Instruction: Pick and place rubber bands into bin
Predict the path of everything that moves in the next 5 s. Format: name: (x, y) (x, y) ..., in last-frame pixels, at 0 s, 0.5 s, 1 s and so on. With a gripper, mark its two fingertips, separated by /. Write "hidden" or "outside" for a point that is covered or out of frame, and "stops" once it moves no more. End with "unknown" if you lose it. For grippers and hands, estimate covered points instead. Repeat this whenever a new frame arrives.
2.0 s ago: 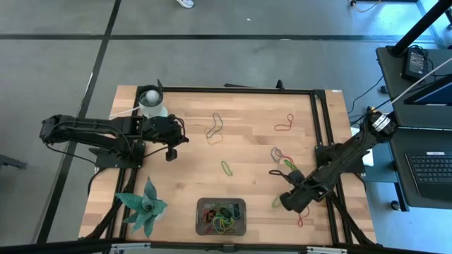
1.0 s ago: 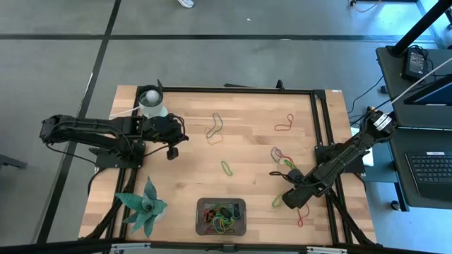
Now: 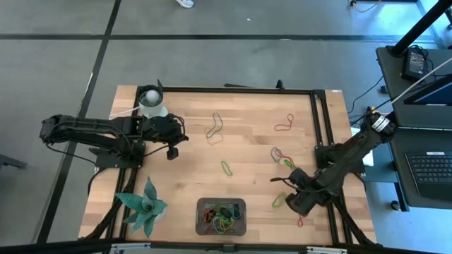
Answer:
robot's right gripper: (302, 192)/(302, 192) (305, 184)/(305, 184) (291, 184)/(291, 184) (249, 196)/(249, 196) (223, 201)/(223, 201) (225, 212)/(225, 212) (224, 212)/(225, 209) (230, 204)/(230, 203) (238, 195)/(238, 194) (264, 179)/(264, 179) (287, 166)/(287, 166)

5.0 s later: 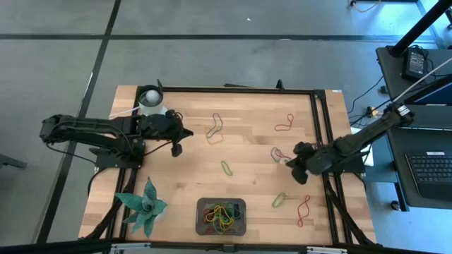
robot's left gripper: (193, 133)/(193, 133) (212, 130)/(212, 130) (225, 152)/(224, 155) (227, 159)/(222, 166) (226, 166)/(222, 169) (222, 165)/(222, 165) (228, 157)/(228, 157) (229, 189)/(229, 190) (223, 213)/(223, 213) stops

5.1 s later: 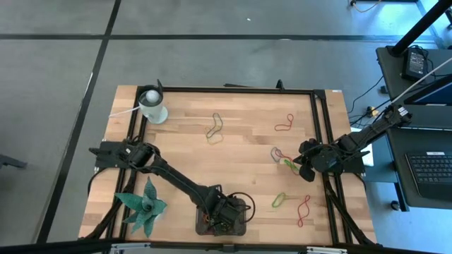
red rubber band: (285, 123) (285, 123) (285, 123) (285, 123) (285, 123) (285, 123) (285, 123) (285, 123) (285, 123) (286, 123) (274, 126)
robot's left gripper: (222, 210)/(222, 216) (222, 209)/(223, 214) (225, 201)/(225, 202) (228, 176)/(228, 176) (210, 153)/(210, 153) (199, 136)/(199, 136) (197, 131)/(197, 131) (198, 133)/(198, 133) (198, 137)/(198, 137) (198, 133)/(198, 133) (198, 132)/(198, 132)
robot's right gripper: (294, 162)/(294, 161) (294, 162)/(294, 161) (292, 163)/(292, 162) (284, 155)/(284, 153) (277, 125)/(282, 121) (282, 106)/(291, 105) (286, 117)/(294, 116) (288, 124)/(294, 124) (292, 125)/(292, 125) (292, 120)/(292, 120) (274, 122)/(274, 121)

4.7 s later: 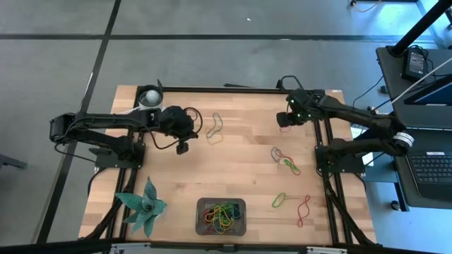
red rubber band: (286, 123) (266, 127) (255, 139) (244, 150) (232, 162) hidden hidden hidden hidden (234, 210) (234, 210)
robot's right gripper: (288, 121)/(288, 121) (265, 120)/(265, 120) (259, 125)/(259, 125) (251, 131)/(251, 131) (228, 157)/(228, 157) (227, 200)/(227, 200) (229, 213)/(229, 213) (230, 216)/(231, 212) (235, 196)/(237, 191) (262, 179)/(262, 178) (288, 159)/(289, 158)

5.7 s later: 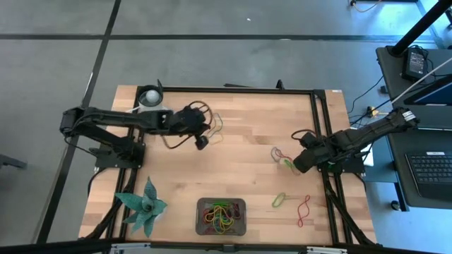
robot's left gripper: (210, 127)/(210, 127) (218, 109)/(218, 109) (216, 105)/(219, 107) (215, 107)/(219, 109) (216, 112)/(219, 115) (217, 120)/(219, 123) (220, 121)/(220, 121) (222, 121)/(223, 124) (222, 118)/(221, 123) (219, 127)/(219, 127) (222, 124)/(222, 124)
robot's right gripper: (301, 156)/(301, 156) (300, 154)/(300, 154) (298, 150)/(299, 150) (297, 148)/(298, 148) (297, 148)/(298, 148) (296, 149)/(297, 148) (296, 149)/(297, 148) (296, 149)/(296, 149) (294, 149)/(295, 149) (292, 149)/(293, 149) (288, 151)/(289, 151)

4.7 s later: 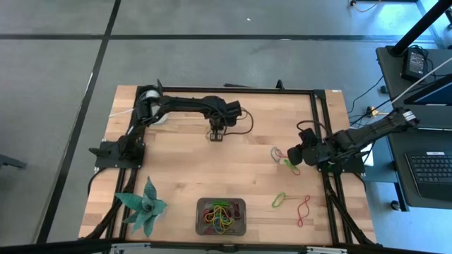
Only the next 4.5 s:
gray rubber band: (215, 126) (215, 126) (215, 126) (215, 126) (215, 126) (214, 127) (212, 132) (210, 146) (215, 180) (218, 206)
robot's left gripper: (219, 127)/(219, 127) (222, 123)/(222, 123) (219, 108)/(224, 110) (224, 112)/(229, 114) (219, 119)/(224, 121) (220, 121)/(220, 121) (221, 113)/(221, 113) (223, 131)/(223, 131) (218, 176)/(218, 176) (217, 211)/(217, 211)
robot's right gripper: (290, 150)/(291, 150) (288, 152)/(288, 151) (287, 151)/(288, 150) (287, 151)/(288, 150) (287, 151)/(288, 150) (287, 151)/(288, 150) (287, 151)/(287, 151) (283, 154)/(284, 153) (277, 160)/(277, 160) (273, 161)/(274, 160)

